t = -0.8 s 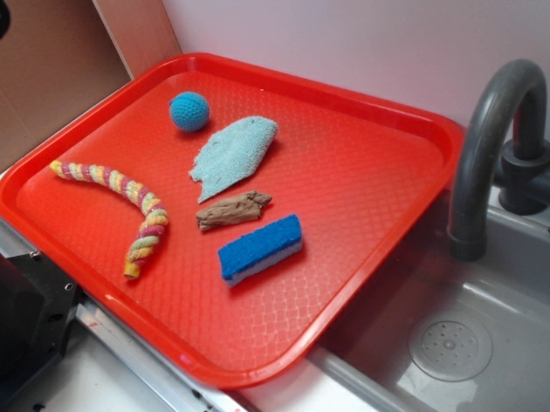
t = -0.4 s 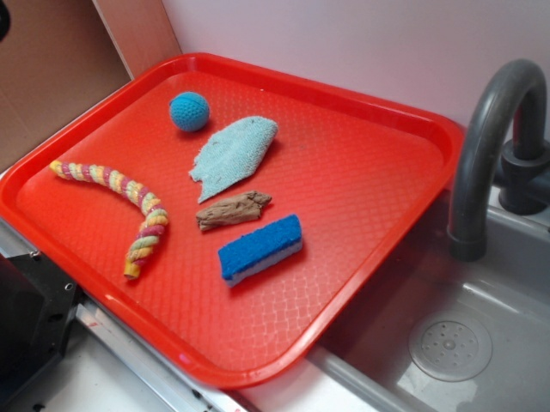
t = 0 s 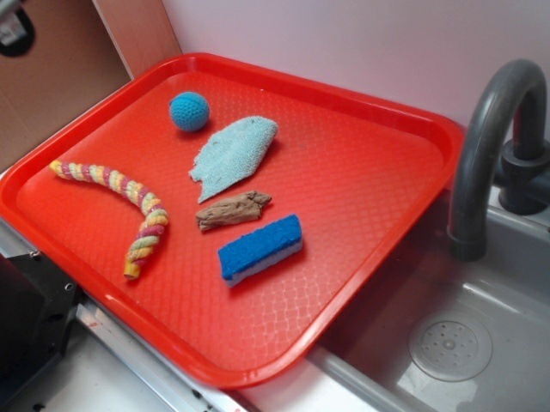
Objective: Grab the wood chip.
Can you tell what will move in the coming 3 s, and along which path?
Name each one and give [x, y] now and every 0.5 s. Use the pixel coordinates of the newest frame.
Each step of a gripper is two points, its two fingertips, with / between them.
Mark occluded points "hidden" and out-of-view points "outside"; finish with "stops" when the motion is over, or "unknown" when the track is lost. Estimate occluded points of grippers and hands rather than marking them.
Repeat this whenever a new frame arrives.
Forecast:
blue sponge: [260, 250] [260, 250] [260, 250] [268, 245] [304, 219] [340, 194] [376, 168]
robot's right gripper: outside/[29, 48] [124, 81]/[145, 126] [176, 143]/[197, 193] [195, 169]/[215, 209] [232, 210]/[242, 250] [237, 222]/[245, 249] [222, 204]/[231, 228]

